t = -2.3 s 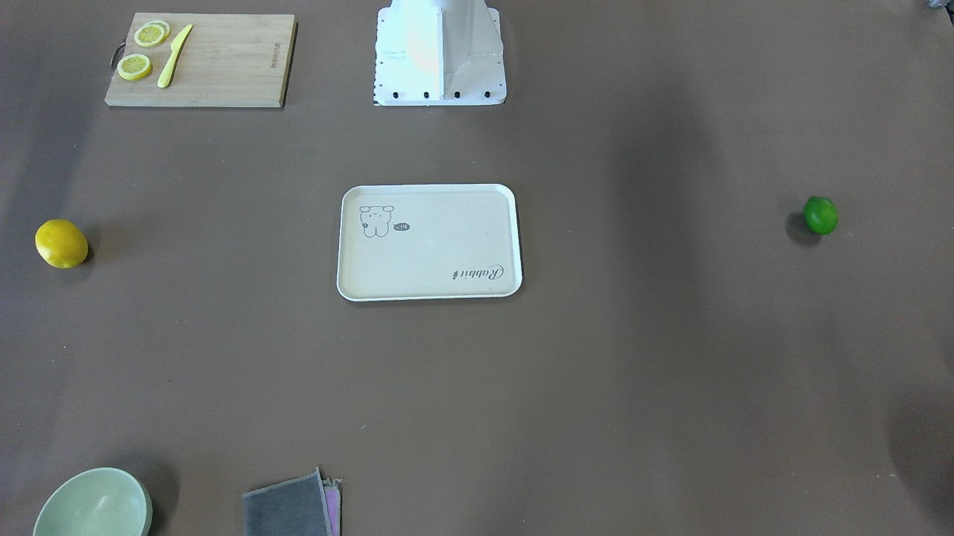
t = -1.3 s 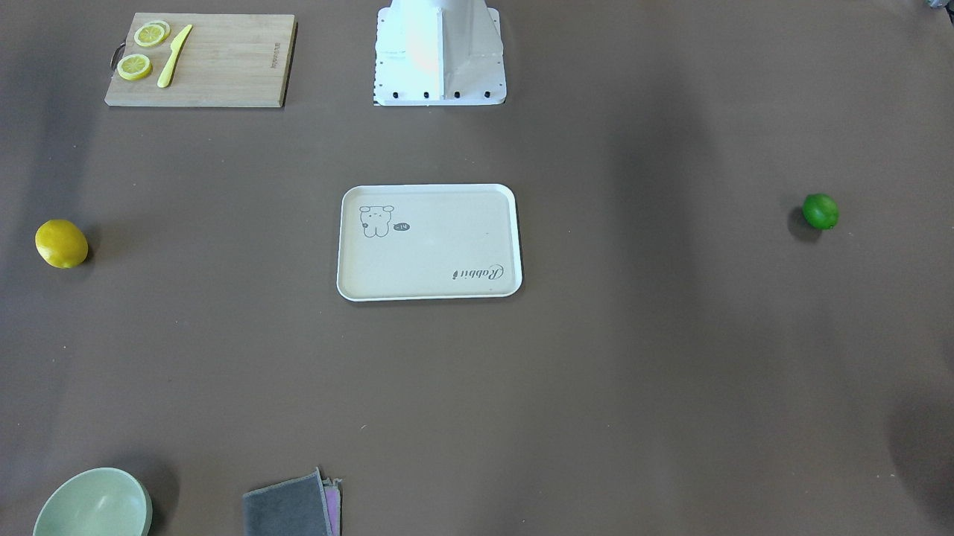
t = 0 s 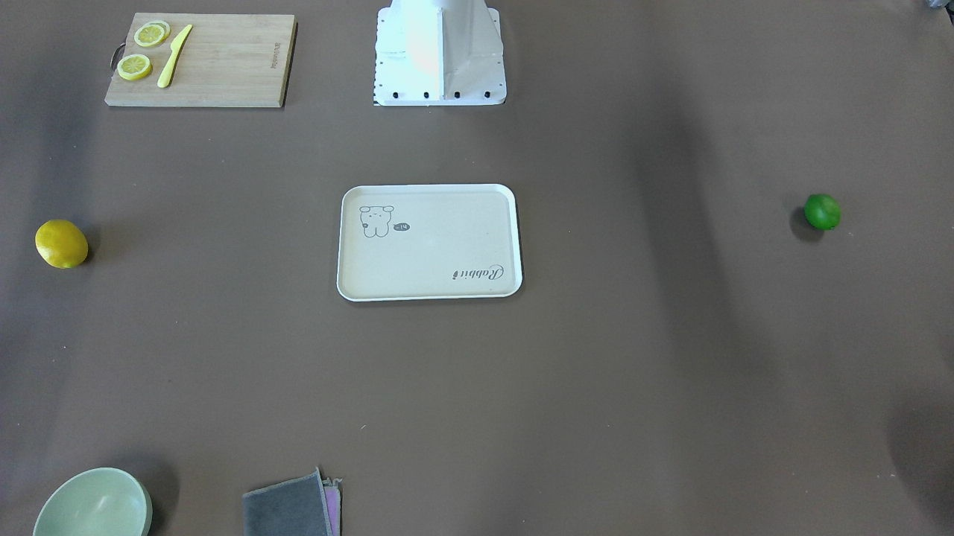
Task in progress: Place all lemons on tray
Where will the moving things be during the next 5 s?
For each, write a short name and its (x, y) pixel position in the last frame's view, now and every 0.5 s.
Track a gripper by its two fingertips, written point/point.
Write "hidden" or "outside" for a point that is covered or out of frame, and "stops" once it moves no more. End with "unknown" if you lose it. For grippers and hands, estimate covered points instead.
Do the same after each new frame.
green lime: (821, 211) (821, 211) (821, 211) (821, 212) (819, 214) (746, 236) (672, 258) (607, 268) (552, 264) (497, 260) (478, 259)
robot's left gripper: outside outside/(912, 187) (896, 219)/(850, 205) (852, 221)/(809, 209) (831, 220)/(801, 211) (804, 235)/(780, 227) (718, 272)/(696, 263) (561, 274)/(538, 265) (494, 258)/(468, 249) (511, 247)/(467, 231) (630, 257)/(580, 239)

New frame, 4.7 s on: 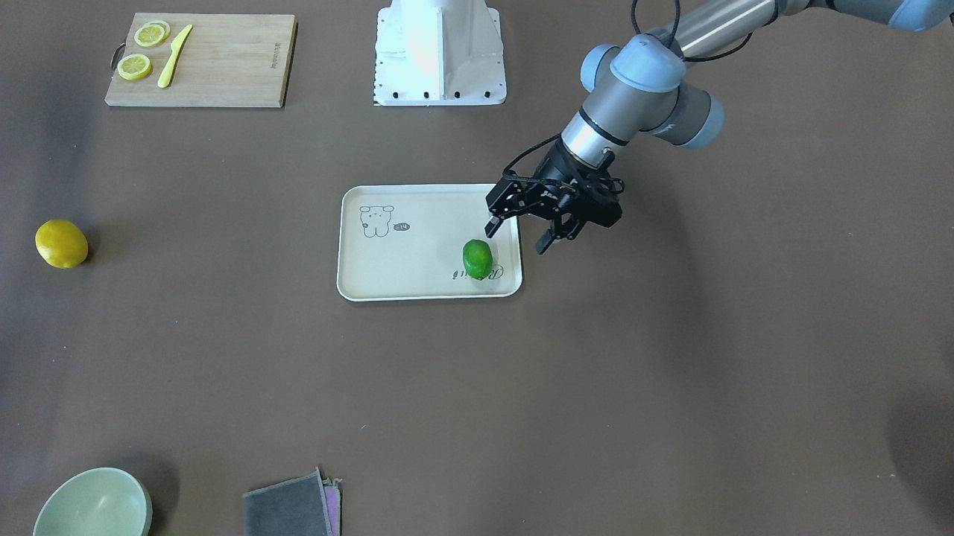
yellow lemon: (61, 243) (61, 243) (61, 243) (61, 244) (60, 245) (76, 247) (167, 256) (257, 264) (324, 263) (375, 261) (374, 265)
robot's left gripper: (538, 250)/(491, 235) (686, 260)/(635, 241) (752, 260)/(700, 239) (755, 260)/(703, 239) (755, 260)/(702, 240) (755, 261)/(702, 240) (755, 261)/(702, 240) (753, 261)/(701, 240) (752, 261)/(701, 240) (752, 261)/(700, 241) (760, 262)/(709, 242)
robot's right gripper: outside outside (37, 211)/outside (72, 230)/(12, 249) (90, 235)/(35, 255) (92, 239)/(48, 256) (135, 257)/(98, 271) (281, 264)/(247, 274) (386, 258)/(348, 263) (398, 261)/(342, 267) (310, 281)/(247, 292)

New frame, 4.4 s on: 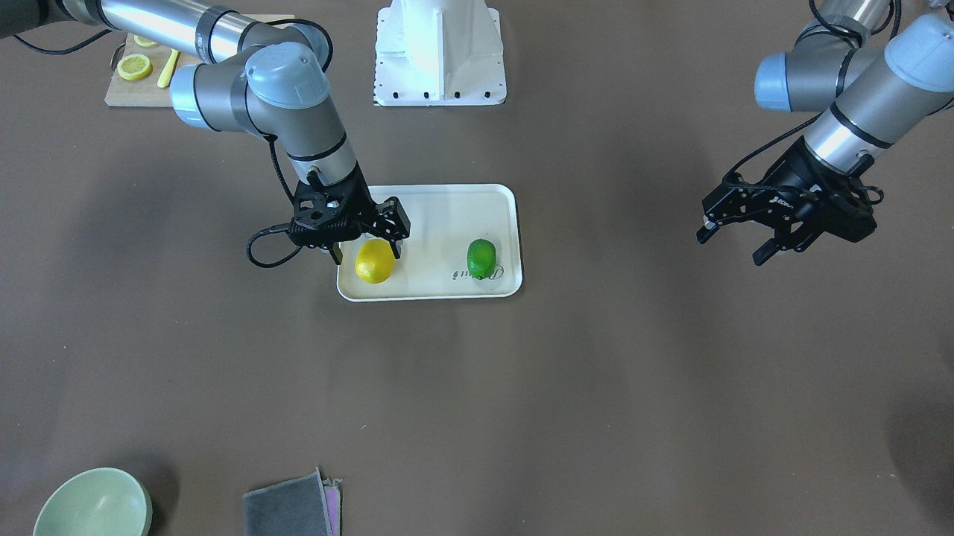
robot's left gripper: (752, 261)/(700, 241) (754, 261)/(703, 241) (831, 275)/(777, 253) outside/(930, 245) outside outside outside outside outside stops
robot's right gripper: (401, 261)/(345, 267) (342, 274)/(280, 284) (143, 298)/(70, 315) outside outside outside outside outside stops

